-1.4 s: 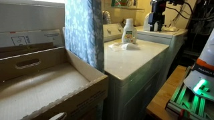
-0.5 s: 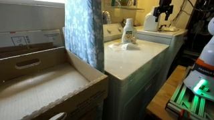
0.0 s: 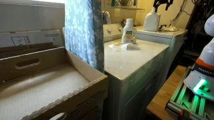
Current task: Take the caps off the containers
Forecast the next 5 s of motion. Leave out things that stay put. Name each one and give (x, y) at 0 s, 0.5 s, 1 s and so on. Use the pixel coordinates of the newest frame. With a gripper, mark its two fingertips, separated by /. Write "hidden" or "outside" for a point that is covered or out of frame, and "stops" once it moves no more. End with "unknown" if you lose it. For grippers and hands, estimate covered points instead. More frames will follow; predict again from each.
clear plastic cap: (155, 7) (155, 7) (155, 7) (155, 7) (155, 7) (155, 7) (155, 7) (155, 5) (154, 5) (151, 7) (149, 11)
gripper: (166, 10)/(156, 12) (165, 7)/(155, 9) (164, 6)/(155, 5) (160, 8)/(152, 6) (158, 9)/(151, 8) (158, 9)/(152, 8) (158, 9)/(152, 8) (159, 3)/(153, 2) (158, 2)/(152, 2) (158, 3)/(151, 2) (151, 11)/(144, 11)

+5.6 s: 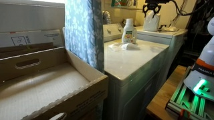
clear plastic cap: (149, 18) (144, 28) (149, 37) (149, 40) (147, 41) (145, 43) stops
gripper: (152, 18)/(145, 17) (147, 27)/(140, 28) (152, 37)/(145, 37) (152, 39)/(144, 39) (148, 41)/(141, 41) (148, 38)/(138, 38) (142, 27)/(132, 26) (137, 17)/(128, 17) (133, 19)/(125, 19) (132, 21)/(127, 22) (132, 20)/(127, 20)

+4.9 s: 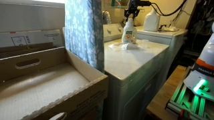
white plastic cap: (130, 22) (129, 17) (137, 13) (154, 14) (157, 16) (167, 22) (169, 27) (170, 29) (168, 30) stops
gripper: (132, 21)/(127, 21) (132, 15)/(127, 15) (141, 11)/(135, 11) (157, 13)/(151, 14) (158, 13)/(151, 14) (172, 20)/(165, 21) (173, 26)/(166, 26) (175, 28)/(169, 27) (172, 29)/(166, 28) (174, 24)/(166, 23) (177, 14)/(166, 15)

